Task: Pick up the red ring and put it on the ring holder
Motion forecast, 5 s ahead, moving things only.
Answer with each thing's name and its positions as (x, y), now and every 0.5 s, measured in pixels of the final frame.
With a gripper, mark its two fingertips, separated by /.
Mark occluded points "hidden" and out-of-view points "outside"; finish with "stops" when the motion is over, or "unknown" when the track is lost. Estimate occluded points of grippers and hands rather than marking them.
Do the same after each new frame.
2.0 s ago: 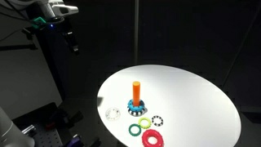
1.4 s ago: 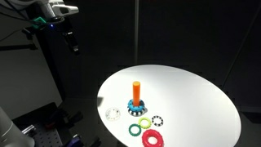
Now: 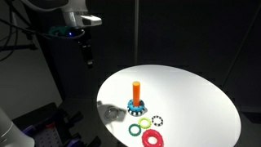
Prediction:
gripper: (90, 69)/(87, 63) (97, 79)/(92, 70) (107, 90)/(103, 80) (118, 103)/(115, 90) (130, 111)/(126, 96) (133, 110)/(129, 95) (133, 111)/(129, 96) (136, 120)/(133, 104) (142, 132)/(140, 116) (147, 144)/(144, 126) outside/(146, 130)

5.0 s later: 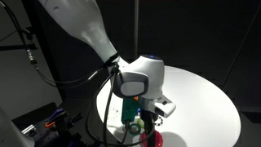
red ring: (153, 139) (153, 139) (153, 139) (153, 139) (153, 139) (153, 139) (152, 139) (153, 140) (157, 138) (159, 129) (157, 115)
gripper: outside/(146, 130) outside/(147, 131) outside/(147, 131) outside/(149, 129) (153, 142)/(150, 124) (152, 139)/(148, 123) (150, 140)/(147, 126) (152, 136)/(151, 130) (156, 132)/(155, 127) (158, 124)/(157, 119) (157, 110)/(155, 106)

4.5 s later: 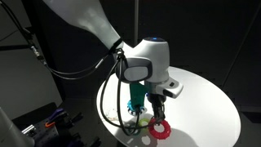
red ring: (159, 129) (157, 114) (154, 99) (151, 85) (147, 82) (143, 79) (140, 80) (138, 82) (137, 84) (139, 86) (137, 87)
gripper: (158, 123)/(156, 118) (157, 109)/(155, 105) (156, 94)/(154, 91) (150, 81)/(148, 78) (145, 74)/(144, 72) (141, 74)/(139, 71) (139, 77)/(137, 74) (137, 79)/(135, 76) (136, 81)/(134, 78) (138, 82)/(136, 80) (137, 83)/(135, 80)

